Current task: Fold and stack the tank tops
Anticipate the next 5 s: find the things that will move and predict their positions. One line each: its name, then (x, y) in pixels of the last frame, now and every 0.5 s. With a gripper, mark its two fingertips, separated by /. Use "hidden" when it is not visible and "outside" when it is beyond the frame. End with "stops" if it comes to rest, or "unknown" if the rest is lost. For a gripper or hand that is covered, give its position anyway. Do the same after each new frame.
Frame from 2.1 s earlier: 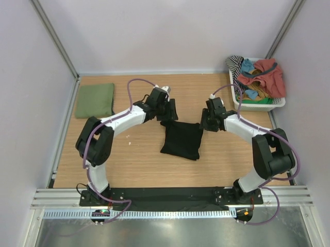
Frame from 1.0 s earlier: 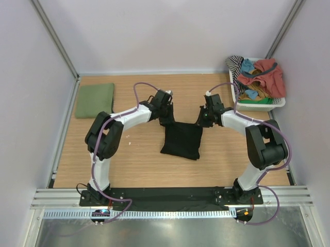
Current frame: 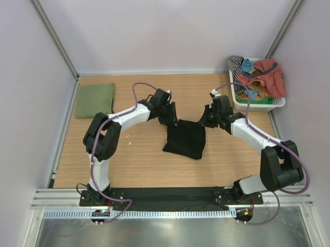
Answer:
black tank top: (185, 139) (184, 138) (182, 136) (180, 134) (179, 134) (178, 128) (178, 122) (178, 119) (178, 116) stops
robot's left gripper: (172, 123)/(178, 122) (176, 122)/(183, 121) (178, 121)/(178, 121) (164, 118)/(164, 118) (163, 120)/(163, 120) (162, 113)/(162, 113) (161, 112)/(162, 111) (163, 102)/(163, 102) (167, 96)/(167, 96) (165, 98)/(173, 95) (161, 107)/(171, 104)
robot's right gripper: (199, 123)/(199, 123) (199, 123)/(199, 123) (199, 123)/(199, 123) (200, 118)/(200, 118) (199, 120)/(199, 120) (198, 112)/(198, 112) (197, 108)/(197, 108) (196, 104)/(196, 104) (196, 102)/(196, 102) (195, 100)/(202, 102) (194, 112)/(202, 116)

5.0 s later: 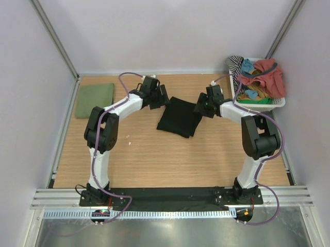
black tank top: (180, 117) (177, 117) (173, 119) (173, 120) (173, 121) stops
robot's left gripper: (161, 106)/(171, 103) (167, 114)/(168, 114) (156, 119)/(162, 115) (155, 124)/(163, 120) (161, 130)/(161, 130) (159, 133)/(159, 133) (150, 134)/(160, 128) (142, 125)/(156, 118) (107, 97)/(121, 92) (105, 107)/(116, 106) (106, 113)/(108, 113)
robot's right gripper: (194, 111)/(203, 114) (189, 116)/(191, 117) (185, 112)/(190, 115) (185, 121)/(194, 124) (187, 133)/(187, 133) (189, 133)/(189, 133) (188, 130)/(196, 135) (187, 121)/(199, 125) (185, 121)/(197, 125) stops

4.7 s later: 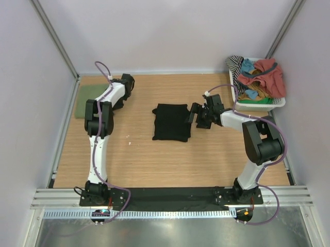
black tank top: (172, 122) (172, 122) (172, 122) (172, 122) (172, 122) (172, 122) (170, 122) (162, 120) (155, 112) (155, 108) (151, 95)
folded olive green tank top: (95, 100) (96, 105) (122, 118) stops
robot's left gripper: (106, 110)/(112, 110) (110, 118)/(110, 118) (136, 126)/(141, 126) (146, 128)/(158, 127) (146, 126)/(159, 123) (155, 125)/(166, 121) (161, 122)/(162, 122) (154, 111)/(155, 111) (149, 109)/(150, 109) (152, 105)/(152, 104) (151, 87)/(152, 87)
robot's right gripper: (185, 122)/(196, 126) (185, 123)/(196, 127) (185, 123)/(196, 126) (185, 122)/(196, 126) (184, 121)/(192, 124) (182, 121)/(188, 123) (180, 123)/(180, 123) (172, 117)/(172, 117) (168, 112)/(168, 112) (167, 109)/(168, 109) (161, 95)/(161, 95)

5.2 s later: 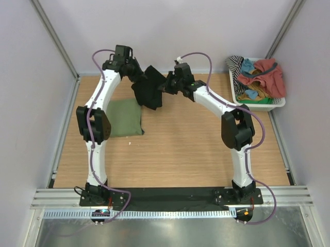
black tank top: (148, 89) (138, 87) (133, 90) (128, 93) (125, 97) (123, 103) (122, 108) (122, 111) (122, 112) (121, 114) (122, 117)
robot's left gripper: (147, 78)/(147, 78) (129, 81)/(129, 81) (127, 72)/(127, 72) (121, 78)/(122, 78) (117, 89)/(117, 88) (116, 99)/(116, 99) (112, 107)/(113, 107) (112, 111)/(112, 111) (112, 111)/(112, 111) (111, 111)/(111, 111) (107, 119)/(110, 116)
robot's right gripper: (159, 89)/(159, 89) (146, 83)/(146, 83) (142, 81)/(142, 81) (137, 80)/(137, 80) (131, 100)/(131, 100) (132, 102)/(132, 103) (130, 104)/(130, 104) (130, 110)/(130, 110) (129, 109)/(129, 109) (128, 109)/(128, 109) (129, 111)/(130, 112)

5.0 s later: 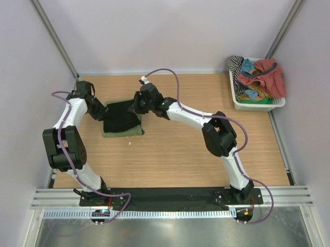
robot's left gripper: (108, 118)/(110, 117) (100, 121)/(110, 111) (106, 115)/(114, 107) (111, 108)/(111, 107) (110, 101)/(110, 101) (106, 105)/(114, 97) (102, 99)/(106, 95) (116, 119)/(117, 118) (108, 112)/(113, 105) (114, 129)/(125, 122) (114, 141)/(126, 137)
robot's right gripper: (128, 111)/(130, 111) (132, 111)/(144, 112) (133, 105)/(144, 107) (134, 108)/(135, 108) (133, 104)/(133, 104) (128, 99)/(136, 100) (131, 104)/(133, 104) (129, 121)/(130, 121) (137, 119)/(143, 120) (177, 122)/(193, 120) (198, 139)/(214, 139)

